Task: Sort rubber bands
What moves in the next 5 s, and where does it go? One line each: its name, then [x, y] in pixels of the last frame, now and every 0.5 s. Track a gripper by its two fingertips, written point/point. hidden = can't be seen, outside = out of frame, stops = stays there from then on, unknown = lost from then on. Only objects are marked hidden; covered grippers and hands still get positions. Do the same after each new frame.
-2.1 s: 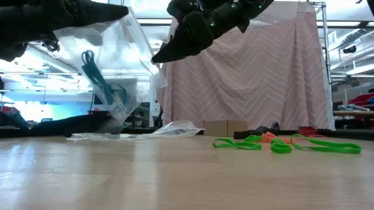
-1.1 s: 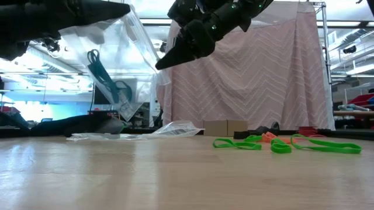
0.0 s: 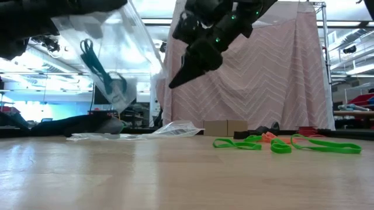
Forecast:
clear zip bag with blue rubber bands: [110, 56] [113, 64] [113, 62] [113, 60] [113, 58] [115, 57] [116, 57] [117, 62] [132, 92] [136, 94] [138, 96]
robot's left gripper: outside [128, 7]/[128, 7] [129, 9]/[129, 9] outside outside outside outside outside [133, 30]/[133, 29] [146, 37]/[148, 39] [133, 50]/[132, 52]
robot's right gripper: [170, 85]/[170, 85] [162, 74]/[161, 74] [156, 66]/[155, 66] [153, 60]/[152, 60] [151, 59]/[151, 59] [155, 64]/[155, 64] [157, 66]/[157, 66] [160, 71]/[160, 71] [164, 86]/[164, 86] [168, 89]/[168, 89] [170, 90]/[170, 90]

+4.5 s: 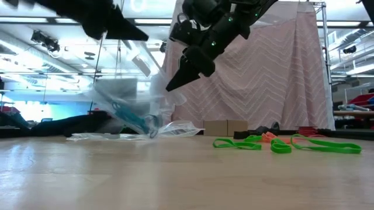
clear zip bag with blue rubber bands: [136, 94] [138, 96] [139, 97] [138, 98] [138, 99] [136, 99] [131, 98] [129, 98] [124, 98] stops
robot's left gripper: [146, 37]/[148, 39] [133, 50]/[132, 52] [143, 50]/[143, 50] [145, 55]/[145, 54] [141, 59]/[141, 59] [137, 61]/[137, 61] [132, 57]/[132, 57] [130, 57]/[130, 57] [128, 58]/[128, 58] [129, 59]/[129, 59] [132, 57]/[132, 57]

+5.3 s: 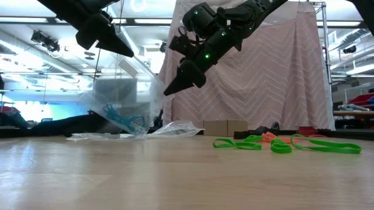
clear zip bag with blue rubber bands: [126, 98] [126, 98] [124, 98] [118, 89] [112, 81] [98, 87] [70, 110] [40, 126] [26, 128] [28, 128] [32, 135]
robot's left gripper: [133, 55]/[133, 56] [133, 56]/[133, 56] [131, 56]/[131, 56] [128, 57]/[128, 57] [133, 39]/[133, 39] [96, 54]/[96, 54] [91, 65]/[91, 65] [21, 104]/[21, 104] outside outside [31, 16]/outside
robot's right gripper: [165, 93]/[165, 93] [168, 95]/[168, 95] [170, 97]/[170, 97] [178, 104]/[178, 103] [184, 103]/[185, 101] [182, 101]/[183, 101] [173, 96]/[174, 97] [171, 95]/[172, 96] [165, 89]/[167, 90] [163, 85]/[164, 87] [158, 78]/[160, 82]

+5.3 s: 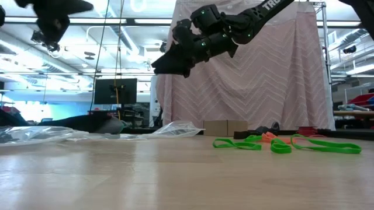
robot's left gripper: [94, 7]/outside [121, 24]/[122, 18] [122, 11]/[121, 4] [116, 43]/[115, 37] [120, 55]/[121, 49] [125, 75]/[127, 71] stops
robot's right gripper: [153, 65]/[154, 70] [152, 30]/[153, 36] [217, 2]/[212, 12] [244, 35]/[242, 43] [221, 72]/[223, 75] [202, 96]/[204, 94] [185, 114]/[185, 108] [183, 121]/[183, 115] [182, 125]/[183, 119] [183, 125]/[185, 120] [189, 119]/[192, 115]

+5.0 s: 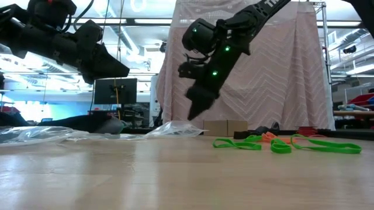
robot's left gripper: [128, 75]/[129, 71] [127, 75]/[129, 71] [127, 75]/[129, 72] [127, 75]/[129, 72] [127, 76]/[129, 72] [130, 76]/[132, 72] [133, 89]/[135, 86] stops
robot's right gripper: [189, 119]/[192, 115] [190, 122]/[189, 116] [188, 131]/[188, 125] [189, 129]/[189, 123] [187, 121]/[187, 121] [188, 108]/[188, 107] [206, 119]/[205, 116] [200, 128]/[199, 121] [194, 126]/[195, 121] [198, 126]/[204, 129] [195, 125]/[202, 128]

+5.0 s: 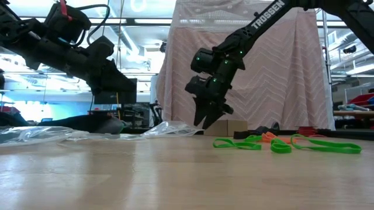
empty clear zip bag: [169, 130] [169, 130] [169, 130] [170, 130] [176, 130] [187, 131] [187, 131] [186, 131] [183, 131] stops
robot's left gripper: [134, 91]/[136, 87] [135, 89]/[136, 86] [151, 86]/[155, 84] [161, 118]/[165, 116] [168, 132]/[172, 130] [174, 134]/[177, 132] [174, 134]/[177, 132] [175, 133]/[178, 131] [176, 133]/[180, 130] [171, 103]/[173, 102] [173, 101]/[175, 101]
robot's right gripper: [195, 125]/[202, 128] [190, 123]/[196, 126] [173, 100]/[177, 107] [198, 75]/[201, 79] [219, 94]/[221, 95] [226, 128]/[228, 128] [223, 129]/[227, 131] [221, 134]/[224, 137] [217, 133]/[217, 133] [218, 114]/[218, 114] [236, 126]/[231, 121]

